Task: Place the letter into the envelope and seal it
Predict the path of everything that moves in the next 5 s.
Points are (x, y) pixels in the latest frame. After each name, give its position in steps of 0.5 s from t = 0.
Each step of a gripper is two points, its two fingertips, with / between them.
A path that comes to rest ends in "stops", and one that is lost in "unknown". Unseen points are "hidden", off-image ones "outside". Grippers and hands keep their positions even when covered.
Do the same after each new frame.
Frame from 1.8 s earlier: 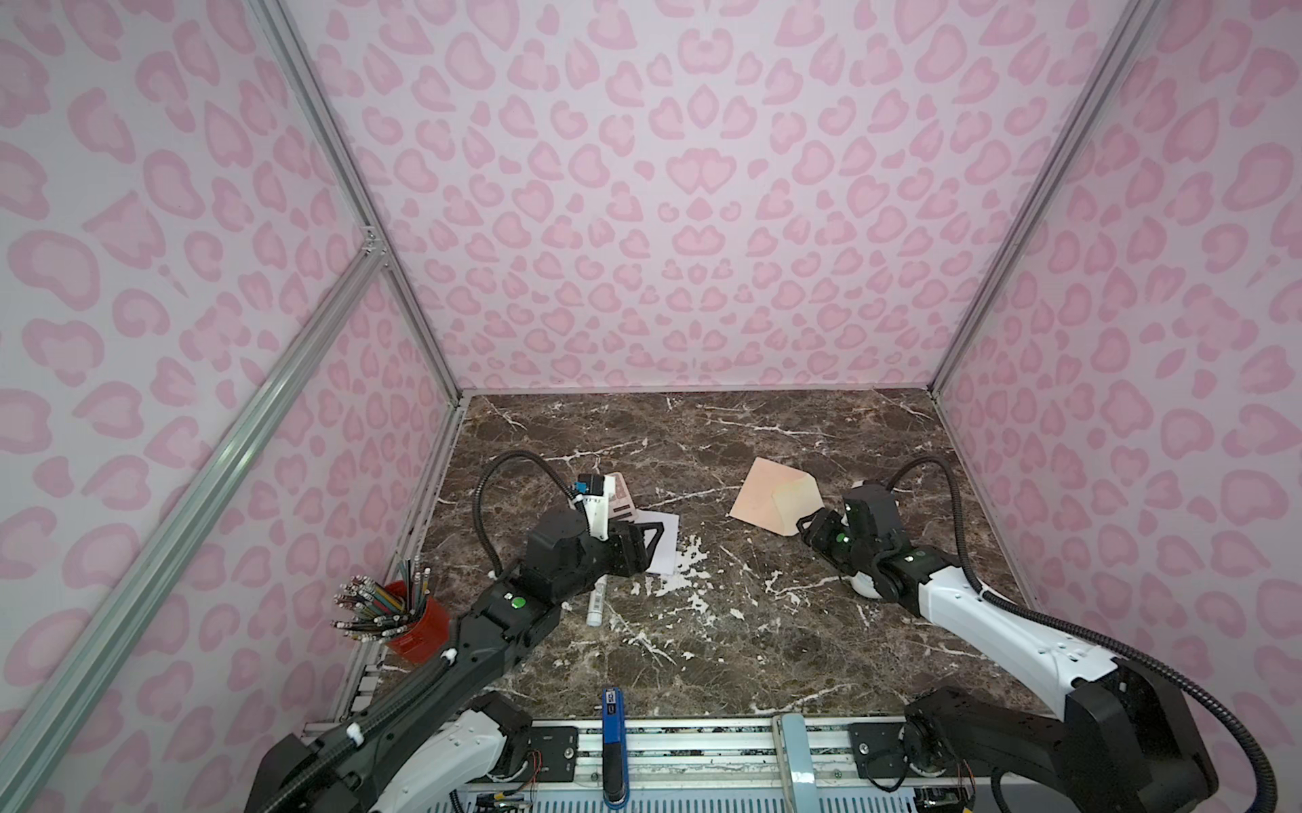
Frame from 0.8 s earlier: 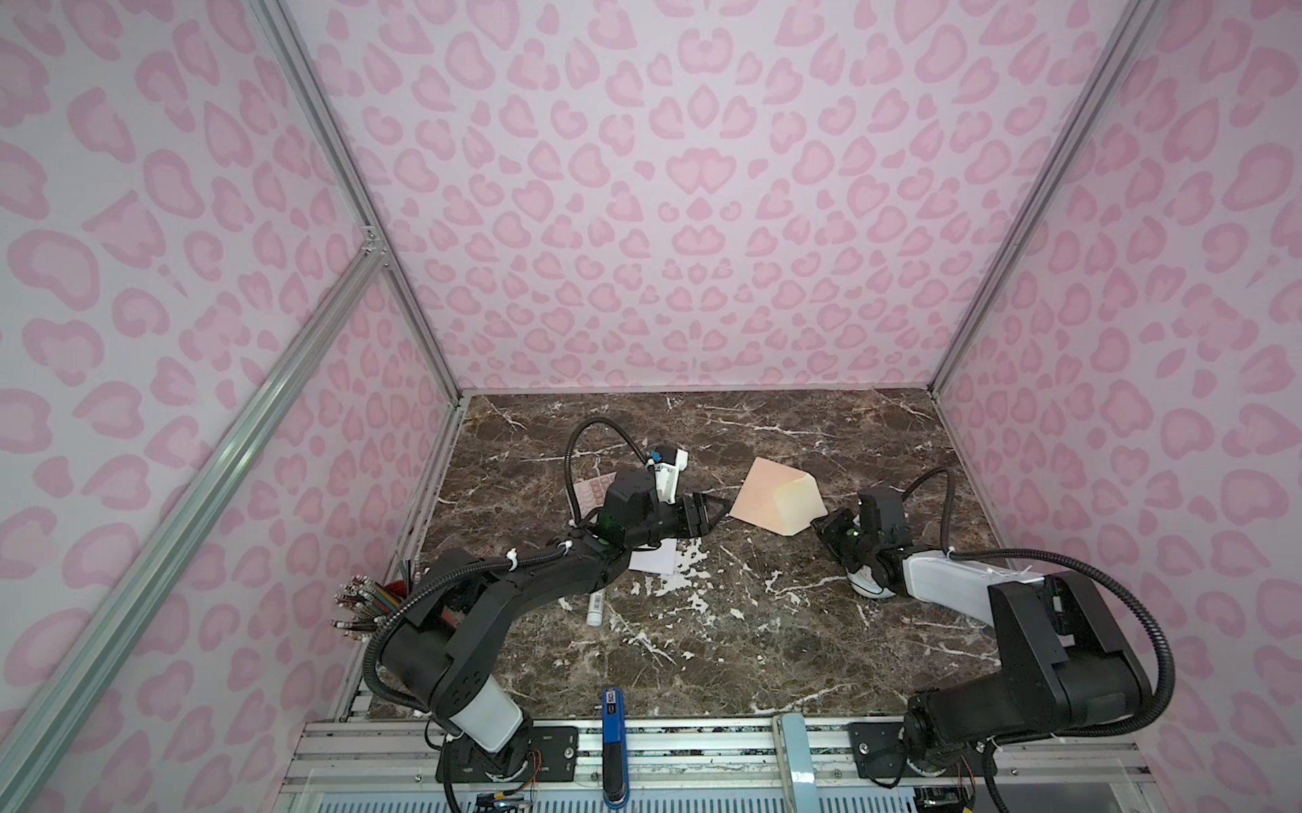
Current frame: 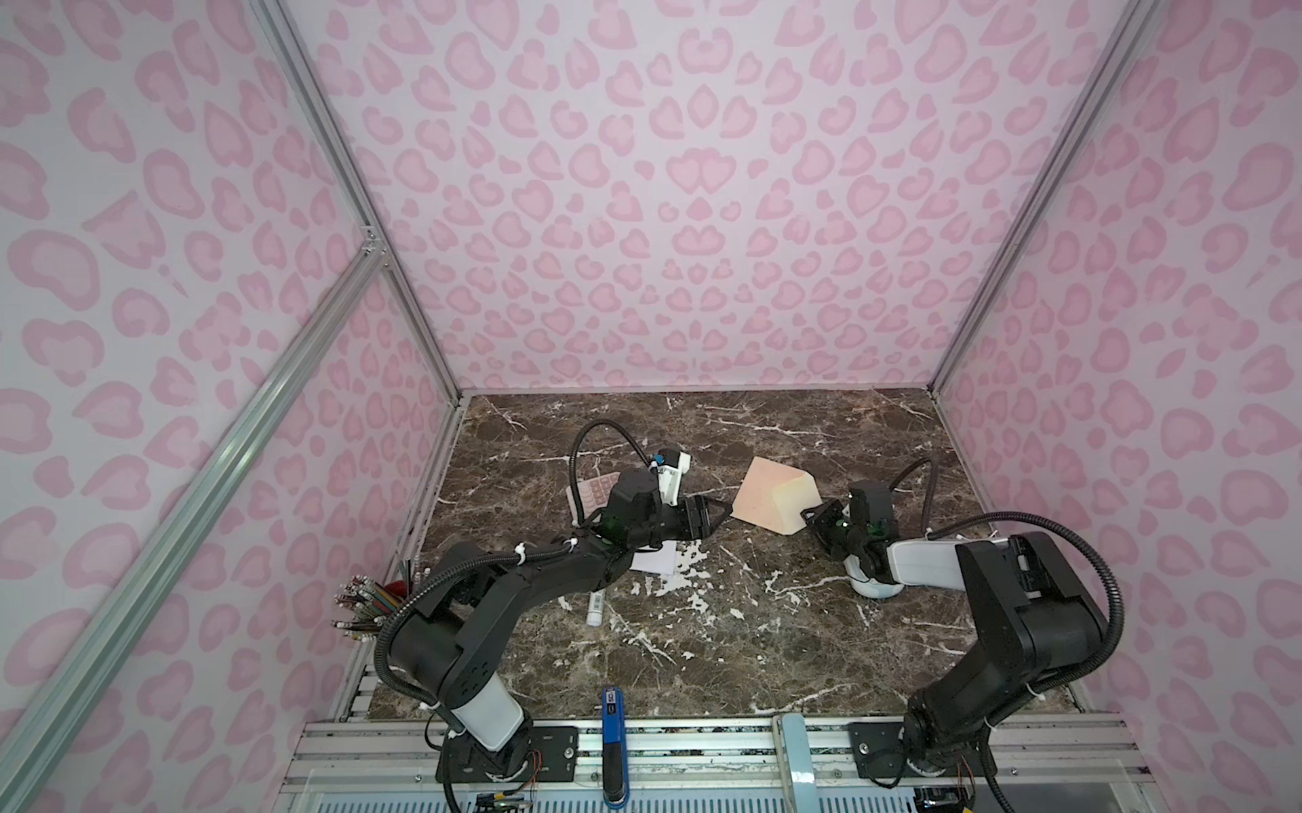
peach envelope: (777, 496) (784, 493) (790, 490) (786, 511) (749, 544) (740, 569) (749, 579) (728, 585) stops
robot's left gripper: (711, 509)/(732, 508) (712, 508)/(733, 508) (708, 506)/(729, 507) (661, 520)/(686, 525) (630, 539)/(659, 544) (620, 545)/(650, 549) (623, 545)/(653, 549) (619, 545)/(650, 549) (615, 547)/(646, 551) stops
robot's right gripper: (804, 514)/(812, 525) (808, 522)/(808, 523) (811, 503)/(811, 503) (808, 510)/(808, 510) (763, 543)/(763, 543) (769, 574)/(769, 574) (785, 590)/(785, 590) (769, 594)/(769, 594) (762, 597)/(762, 597) (753, 592)/(764, 595) (764, 578)/(777, 583)

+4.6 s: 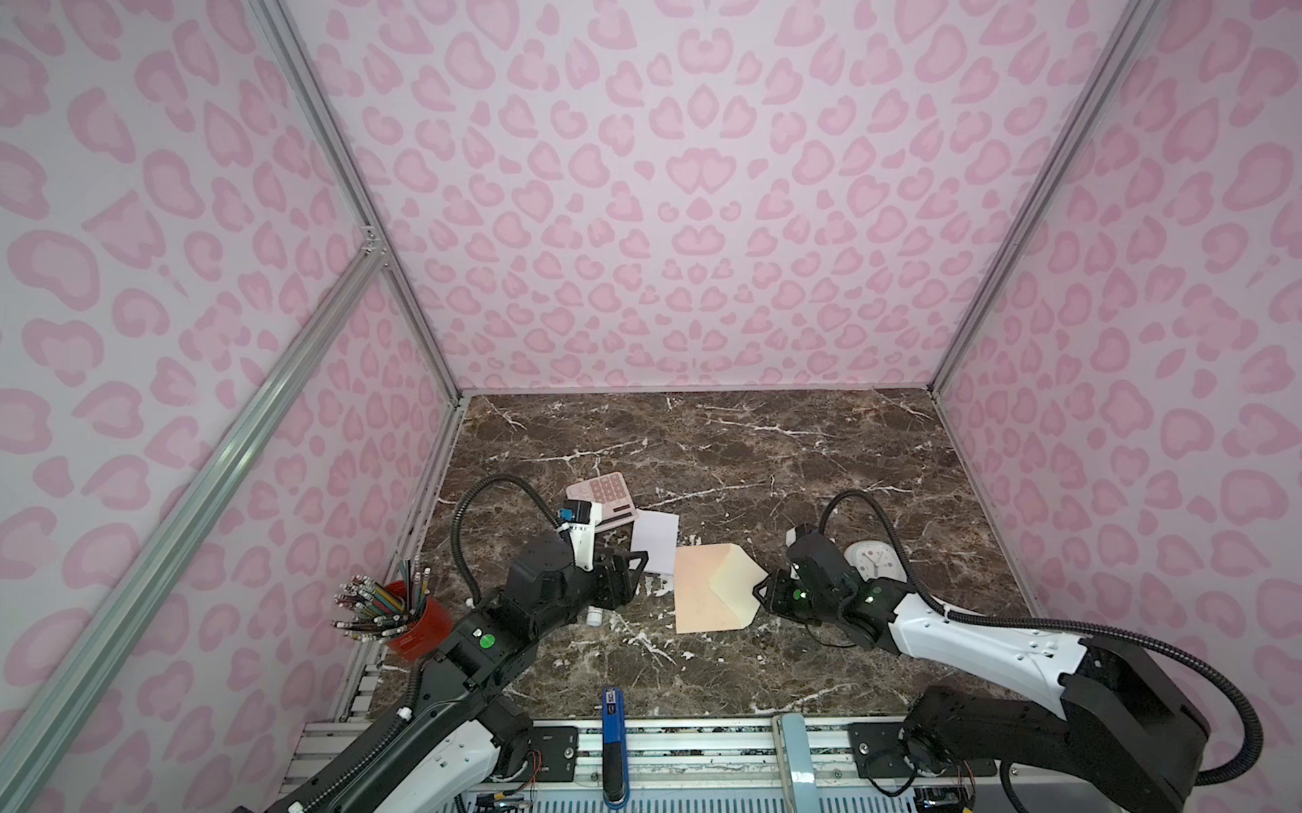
white folded letter: (655, 543) (655, 543) (655, 543) (655, 543) (655, 543) (656, 541) (659, 537) (654, 520) (671, 506) (684, 504) (687, 500)
robot's left gripper: (614, 550)/(646, 554) (610, 554)/(643, 558) (609, 569)/(643, 569) (620, 548)/(648, 546) (626, 551)/(650, 548) (635, 551)/(651, 549) (644, 542)/(645, 542) (653, 522)/(654, 522) (668, 513)/(669, 512) stops
robot's right gripper: (754, 591)/(766, 595) (763, 573)/(777, 578) (758, 566)/(772, 570) (740, 554)/(754, 557) (743, 554)/(756, 557) (743, 556)/(757, 558) (745, 556)/(759, 558) (724, 544)/(742, 549) (703, 526)/(719, 532) (700, 511)/(710, 520) (703, 498)/(705, 507)

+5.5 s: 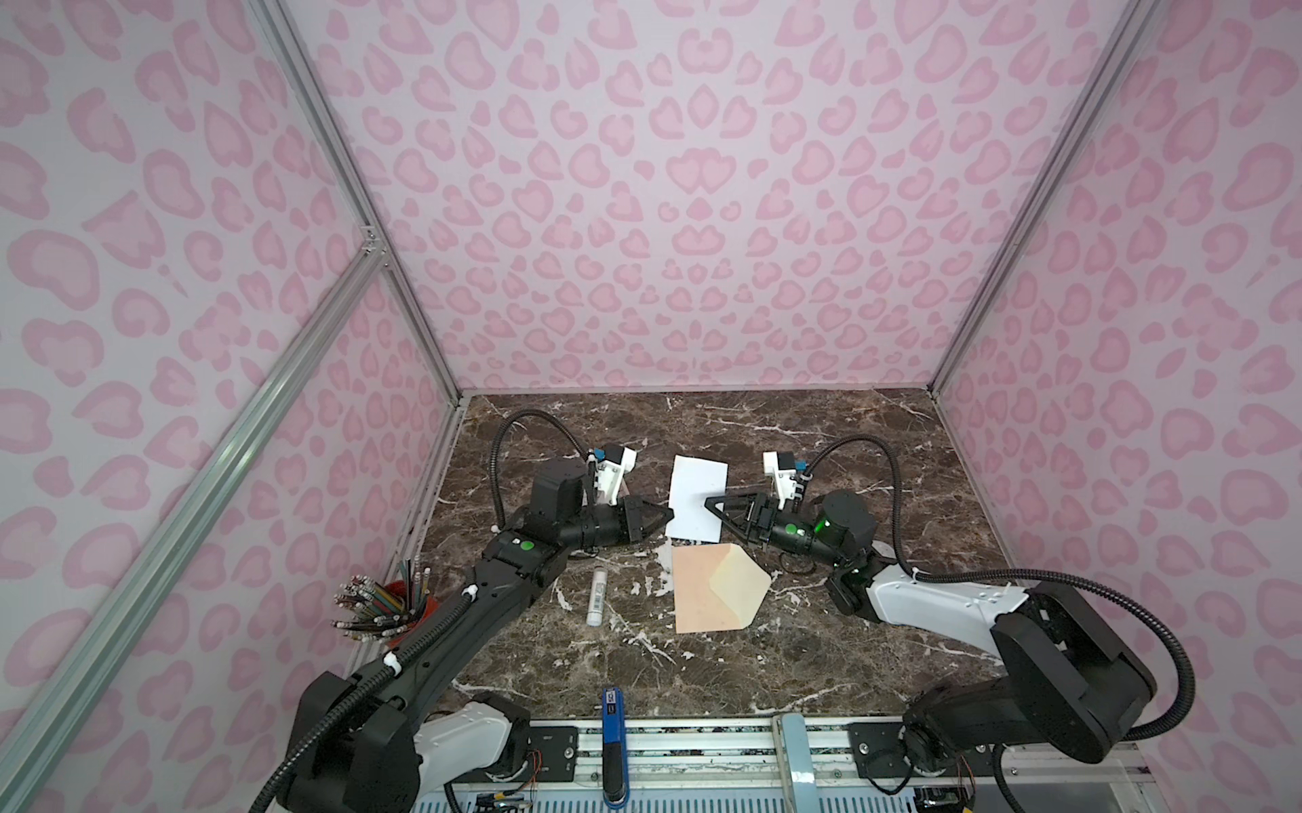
white folded letter: (696, 500) (698, 504) (698, 504) (704, 510) (740, 518) (767, 557) (769, 573) (769, 579) (763, 579) stops
robot's left gripper: (672, 513)/(672, 513) (672, 518)/(673, 518) (673, 519)/(674, 519) (669, 522)/(679, 520) (651, 523)/(671, 522) (660, 556)/(681, 556) (674, 571)/(693, 571) (680, 588)/(695, 586) (683, 590)/(693, 589) stops
robot's right gripper: (707, 502)/(709, 510) (701, 505)/(704, 512) (694, 508)/(697, 512) (697, 515)/(698, 515) (733, 524)/(734, 524) (762, 562)/(762, 563) (765, 581)/(765, 581) (763, 587)/(763, 588) stops

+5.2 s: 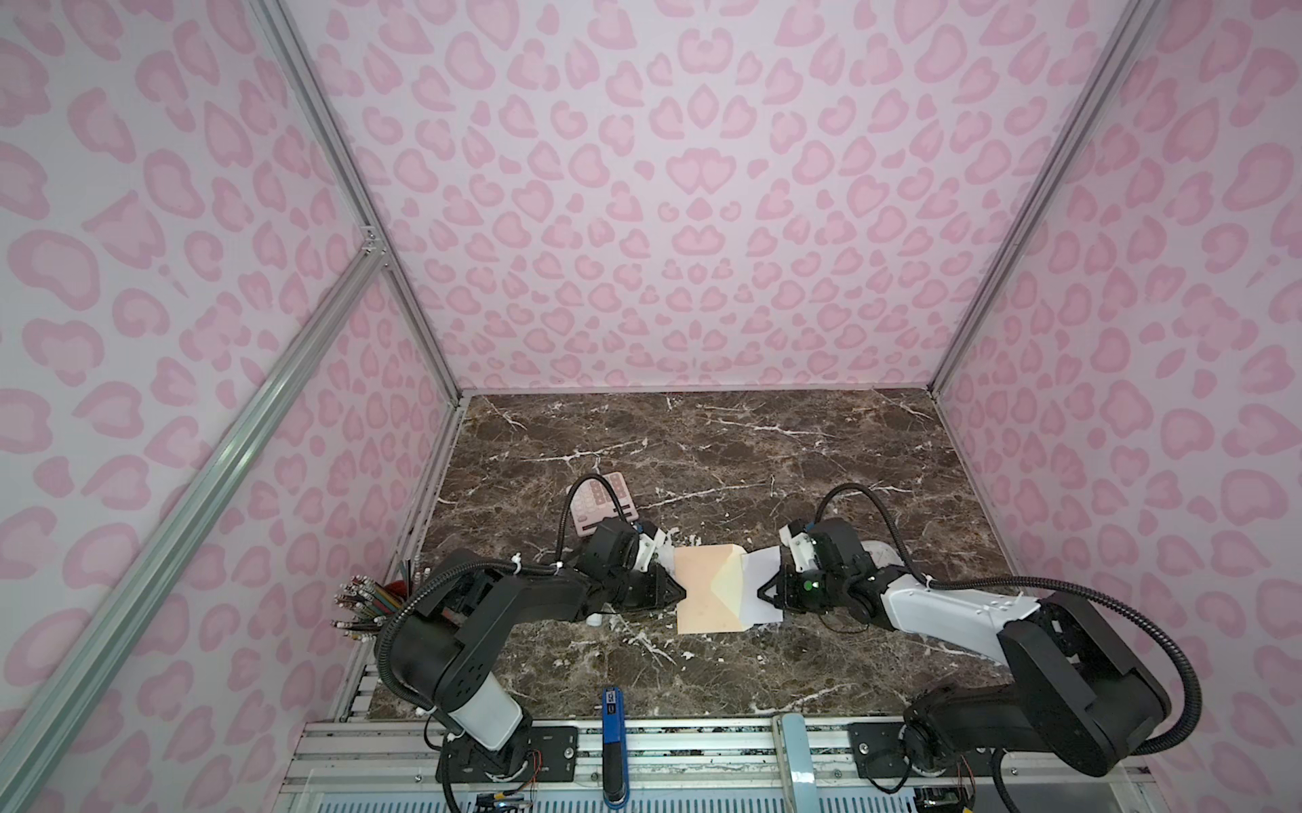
white folded letter: (759, 585) (754, 585) (750, 587) (742, 583) (739, 582) (738, 581) (737, 580) stops
robot's right gripper: (759, 594)/(759, 594) (757, 591)/(757, 591) (754, 596)/(755, 596) (741, 591)/(742, 591) stops

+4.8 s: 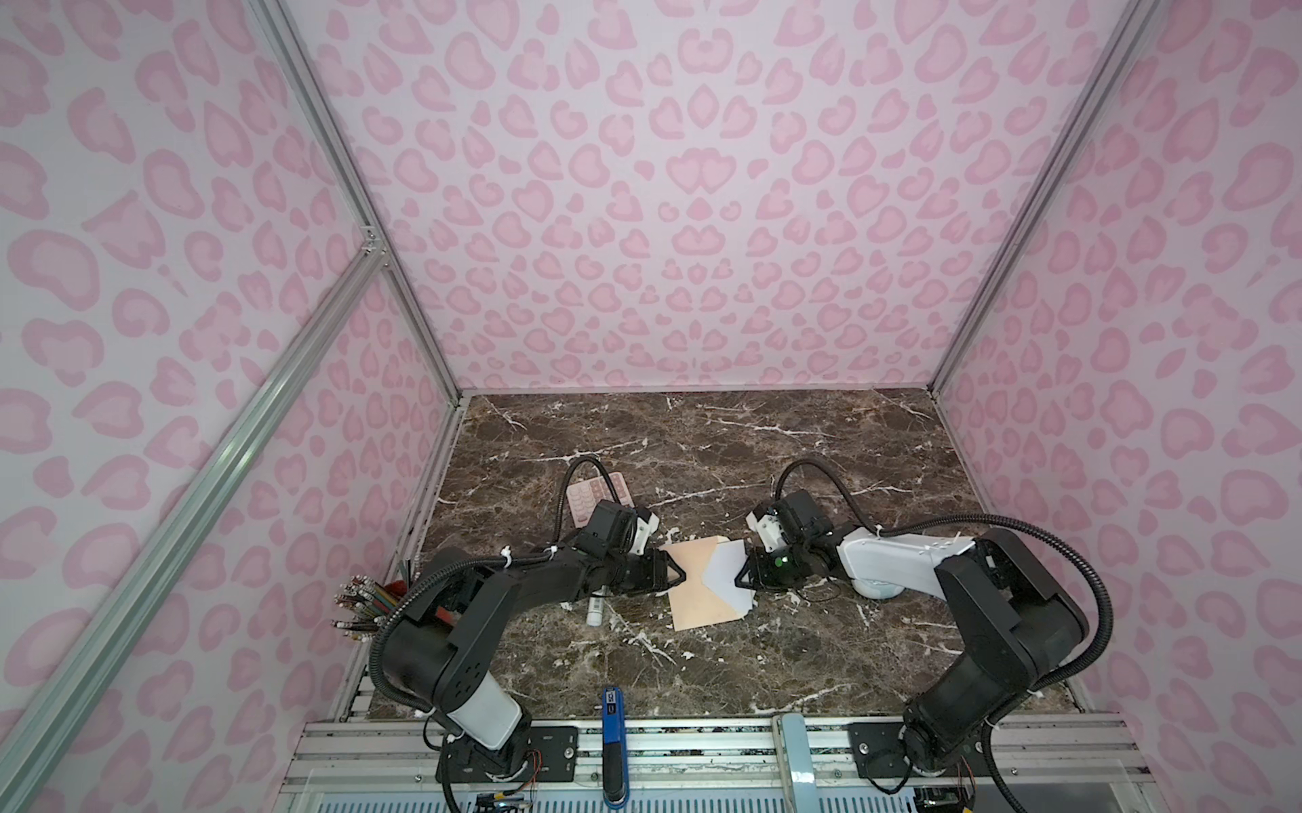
robot's right gripper: (736, 584)/(743, 585) (733, 584)/(740, 584) (730, 581)/(745, 582) (729, 581)/(746, 582) (721, 577)/(739, 578) (718, 580)/(736, 583) (710, 580)/(728, 584) (717, 582)/(737, 586) (719, 594)/(740, 597) stops

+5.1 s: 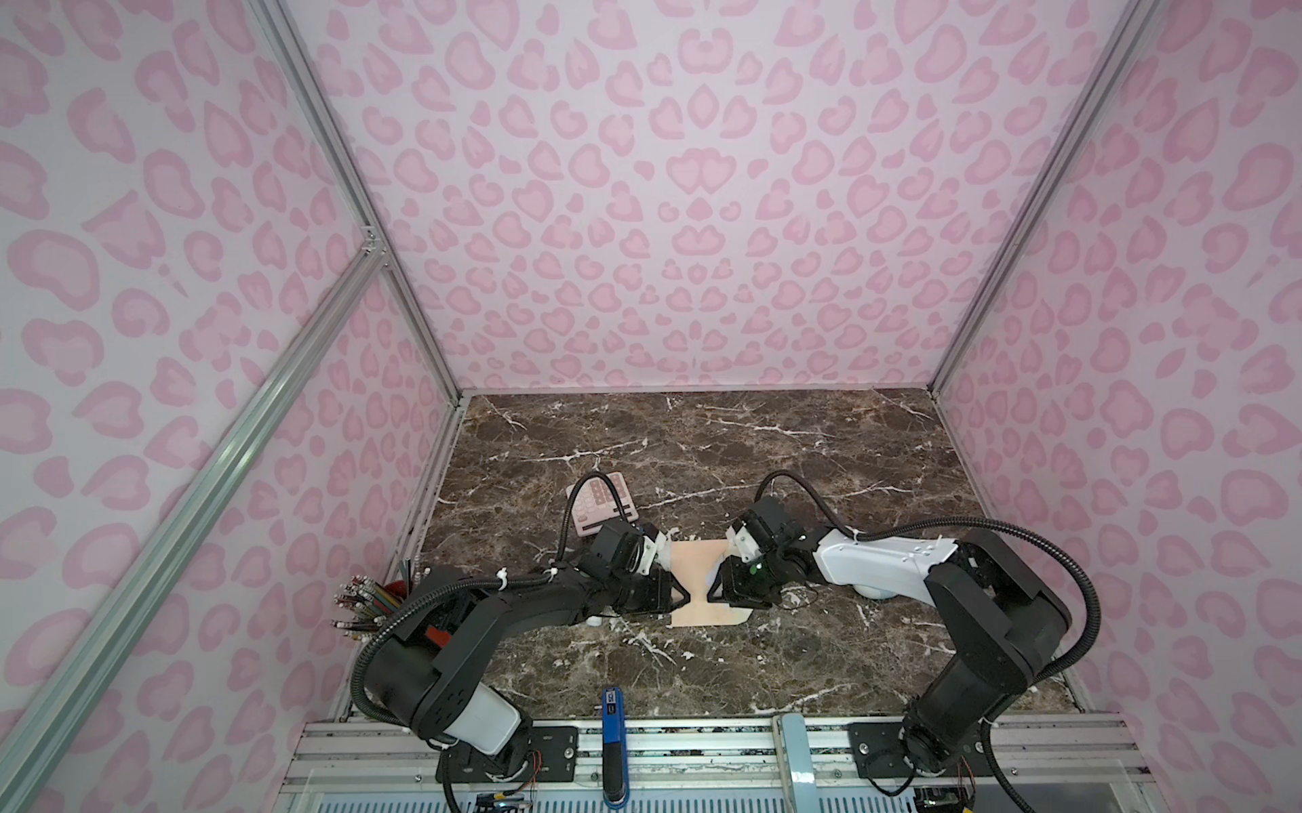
robot's left gripper: (672, 601)/(689, 599) (672, 601)/(689, 598) (668, 590)/(689, 588) (663, 580)/(683, 577) (669, 578)/(687, 575) (671, 578)/(689, 575) (669, 571)/(687, 568) (645, 548)/(667, 547) (583, 581)/(616, 578) (577, 600)/(612, 597) (586, 593)/(612, 592)
robot's right gripper: (708, 600)/(728, 604) (708, 594)/(730, 597) (716, 579)/(739, 581) (709, 572)/(732, 575) (701, 572)/(723, 575) (695, 569)/(716, 573) (705, 553)/(728, 556) (721, 556)/(745, 557) (695, 602)/(714, 587) (690, 631)/(704, 607) (693, 627)/(707, 603)

